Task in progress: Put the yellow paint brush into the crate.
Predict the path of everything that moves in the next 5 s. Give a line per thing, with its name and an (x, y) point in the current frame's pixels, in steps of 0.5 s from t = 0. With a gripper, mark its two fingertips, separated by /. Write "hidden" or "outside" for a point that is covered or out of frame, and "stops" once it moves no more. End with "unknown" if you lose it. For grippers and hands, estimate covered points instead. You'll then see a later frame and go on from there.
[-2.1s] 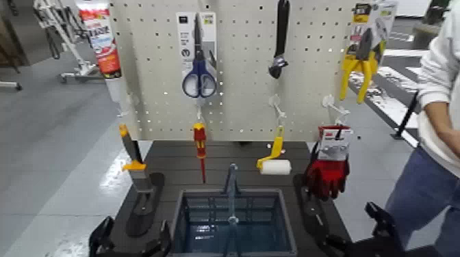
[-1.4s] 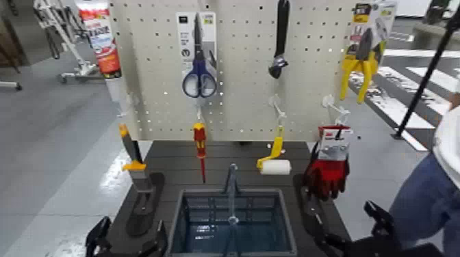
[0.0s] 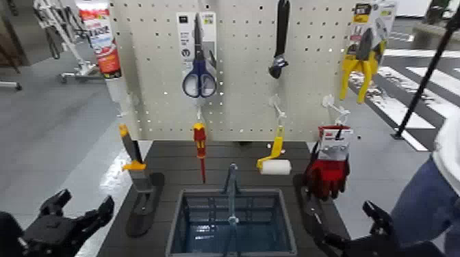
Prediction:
yellow and gray paint brush: (135, 162) (135, 162) (135, 162) (135, 162) (135, 162) (135, 162) (135, 162) (136, 163) (137, 163) (139, 164) (146, 160)
left gripper: (67, 191)/(110, 197) (64, 177)/(100, 185) (68, 165)/(99, 174) (86, 154)/(114, 164) (103, 145)/(130, 156) (121, 137)/(147, 149) (122, 137)/(149, 147) (125, 138)/(148, 145) (129, 139)/(146, 143) (132, 140)/(143, 141) (140, 136)/(151, 137)
right gripper: (315, 214)/(365, 202) (313, 212)/(362, 201) (310, 211)/(359, 200) (307, 210)/(354, 198) (304, 210)/(351, 198) (302, 210)/(349, 197) stops

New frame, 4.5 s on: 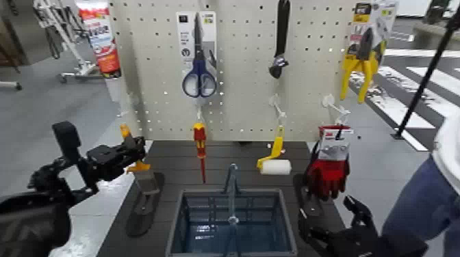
yellow and gray paint brush: (139, 164) (146, 160) (154, 155) (163, 155) (176, 167) (188, 179) (196, 190) (200, 200) (201, 205) (204, 207) (208, 208)
left gripper: (132, 140)/(143, 141) (140, 136)/(151, 137) (148, 131)/(159, 132) (156, 130)/(168, 130) (168, 141)/(180, 141) (181, 153)/(191, 153) (189, 164)/(199, 164) (194, 175)/(204, 175) (197, 182)/(209, 183) (194, 182)/(209, 187) (189, 180)/(207, 191)

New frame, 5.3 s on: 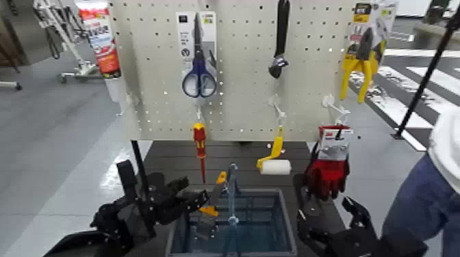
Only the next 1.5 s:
left gripper: (186, 179)/(206, 193) (165, 195)/(195, 207) (143, 212)/(185, 220) (126, 225)/(176, 231)
right gripper: (299, 210)/(344, 198) (304, 213)/(351, 201) (309, 215)/(357, 204) (313, 217)/(362, 206)

